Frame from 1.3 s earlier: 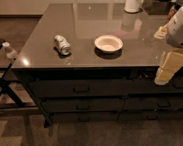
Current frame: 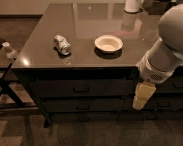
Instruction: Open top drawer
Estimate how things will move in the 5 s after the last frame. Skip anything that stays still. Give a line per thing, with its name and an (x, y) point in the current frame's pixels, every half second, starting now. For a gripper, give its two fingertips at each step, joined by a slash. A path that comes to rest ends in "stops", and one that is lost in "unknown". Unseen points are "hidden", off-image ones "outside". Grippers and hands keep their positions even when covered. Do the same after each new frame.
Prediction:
robot gripper with yellow fingers: (137, 107)/(139, 65) (126, 108)/(131, 68) (115, 109)/(123, 70) (113, 110)/(121, 72) (107, 113)/(114, 78) (105, 110)/(110, 78) (104, 108)/(109, 78) (105, 106)/(109, 78) (104, 104)/(108, 77) (104, 105)/(108, 79) (106, 109)/(110, 82)

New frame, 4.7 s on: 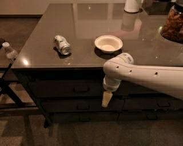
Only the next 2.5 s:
dark gray drawer with metal handle: (81, 76) (81, 78) (81, 84) (81, 85) (81, 87) (80, 99)
robot gripper with yellow fingers: (104, 106)/(108, 80) (106, 109)/(110, 83) (107, 112)/(113, 86) (107, 114)/(113, 88) (108, 119)/(114, 93) (116, 134)/(123, 103)

